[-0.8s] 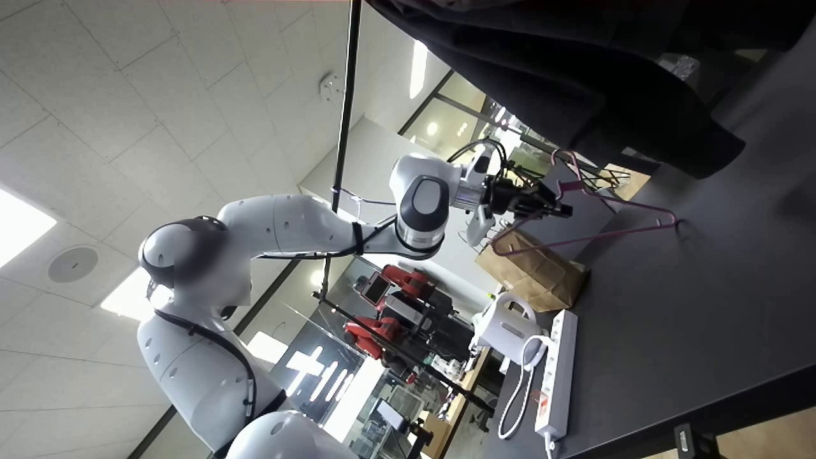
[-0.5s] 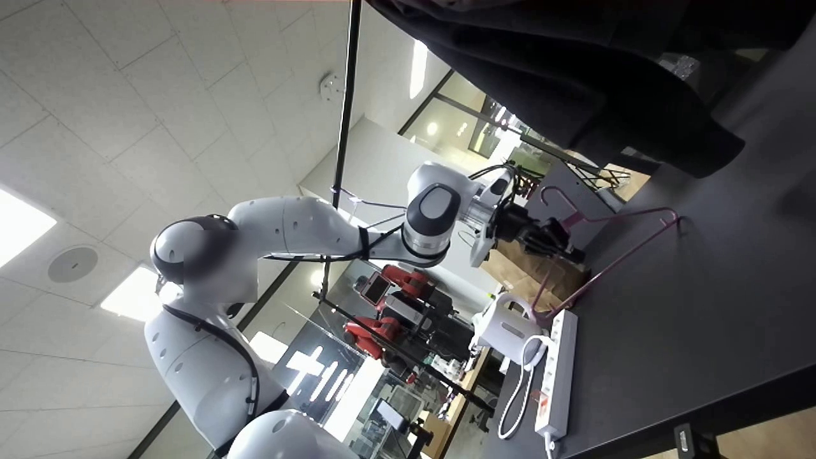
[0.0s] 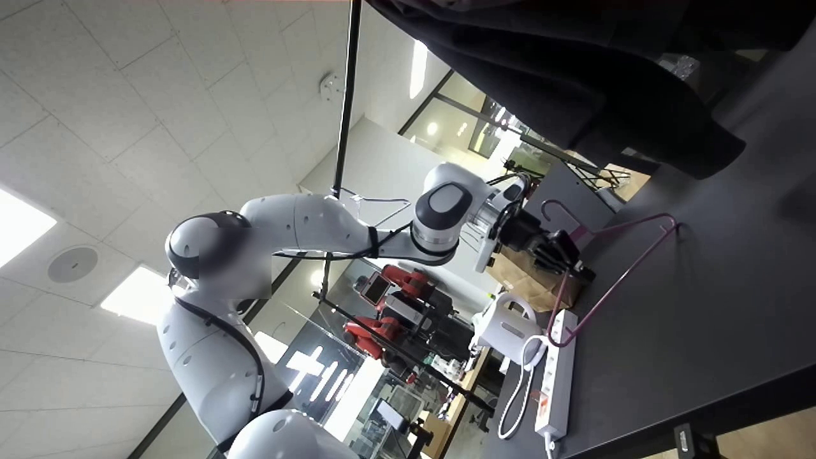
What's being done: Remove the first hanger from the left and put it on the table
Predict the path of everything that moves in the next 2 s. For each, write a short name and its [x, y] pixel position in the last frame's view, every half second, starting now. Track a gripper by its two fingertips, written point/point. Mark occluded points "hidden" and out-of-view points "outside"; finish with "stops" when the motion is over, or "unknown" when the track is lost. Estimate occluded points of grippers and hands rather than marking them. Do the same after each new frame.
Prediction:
pink plastic hanger: [602, 261] [631, 265] [648, 268] [691, 265] [691, 265]
gripper: [593, 278]/[591, 279] [637, 276]/[634, 278] [645, 267]/[640, 270] [638, 250]/[622, 264] [568, 227]/[552, 252]

